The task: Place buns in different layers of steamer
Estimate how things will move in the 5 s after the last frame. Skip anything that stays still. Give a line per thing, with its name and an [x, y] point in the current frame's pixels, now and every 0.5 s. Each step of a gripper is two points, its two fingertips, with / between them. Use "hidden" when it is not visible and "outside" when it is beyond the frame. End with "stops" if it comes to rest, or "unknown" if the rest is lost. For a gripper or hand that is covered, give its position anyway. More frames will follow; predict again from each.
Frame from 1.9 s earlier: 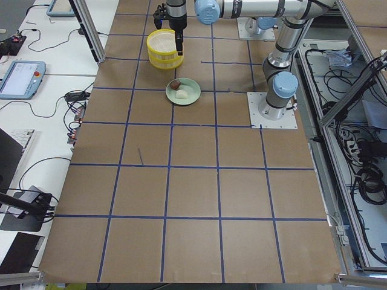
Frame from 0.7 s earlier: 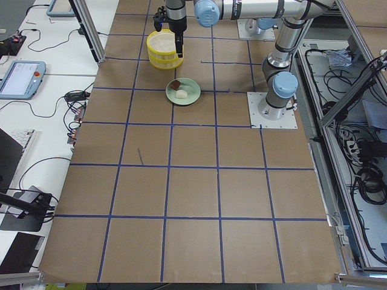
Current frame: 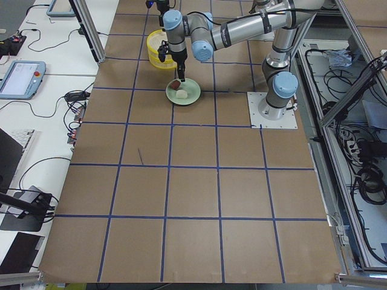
white bun: [181, 94] [181, 94] [181, 94] [178, 89] [174, 81] [169, 74] [168, 66] [168, 59] [167, 51] stops
yellow steamer layer: [164, 44] [164, 44] [164, 44] [167, 34] [170, 21] [173, 7] [175, 3] [177, 2] stops
robot's left gripper: [183, 81]/[183, 68] [183, 92]/[183, 80] [181, 98]/[181, 87] [180, 99]/[181, 92] [174, 91]/[174, 90] [169, 76]/[169, 75] [170, 58]/[170, 57] [167, 46]/[166, 45] [165, 48]/[165, 47] [165, 52]/[164, 40] [166, 51]/[164, 38]
robot's right gripper: [164, 31]/[168, 24] [165, 36]/[169, 29] [166, 35]/[167, 31] [167, 32]/[168, 31] [170, 25]/[170, 24] [174, 3]/[174, 2] outside stops

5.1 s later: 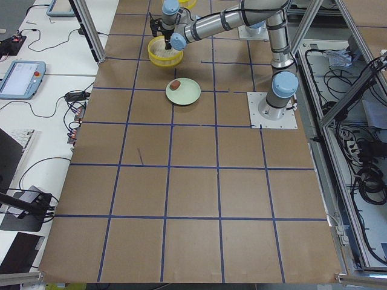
yellow steamer layer: [180, 0] [177, 2] [175, 4] [169, 18] [162, 38] [163, 41] stops
robot's left gripper: [167, 49]/[164, 36] [168, 47]/[166, 34] [153, 62]/[156, 50] [163, 67]/[166, 54] [172, 60]/[175, 47] [175, 59]/[177, 46] [175, 59]/[178, 46] [176, 60]/[179, 47] [177, 66]/[180, 53] [176, 74]/[178, 62] [174, 80]/[175, 68]
robot's right gripper: outside outside outside [172, 9]/[172, 8] [167, 27]/[168, 26] [169, 31]/[169, 30] stops

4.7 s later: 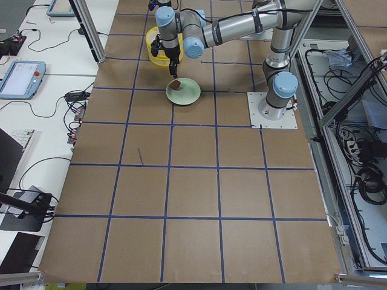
brown bun: [175, 85] [175, 85] [175, 85] [174, 85] [174, 85] [172, 73] [176, 59] [173, 46] [167, 33] stops
robot's left gripper: [175, 78]/[177, 66] [174, 83]/[174, 70] [175, 89]/[175, 77] [177, 90]/[176, 78] [175, 86]/[175, 83] [173, 75]/[173, 74] [177, 57]/[177, 56] [177, 49]/[177, 48] [169, 35]/[169, 34] [167, 32]/[167, 30] [165, 37]/[164, 25]
robot's right gripper: [169, 32]/[170, 31] [170, 32]/[170, 31] [170, 32]/[170, 32] [170, 33]/[170, 32] [170, 32]/[170, 32] [169, 33]/[170, 31] [166, 21]/[170, 15] outside outside stops

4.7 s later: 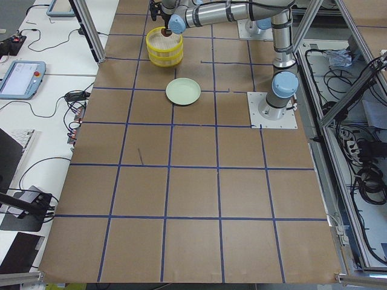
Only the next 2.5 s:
brown bun: [166, 32] [167, 36] [167, 40] stops
robot's left gripper: [167, 34]/[166, 27] [163, 38]/[162, 25] [157, 52]/[158, 38] [172, 61]/[172, 47] [181, 61]/[181, 47] [183, 59]/[183, 45]

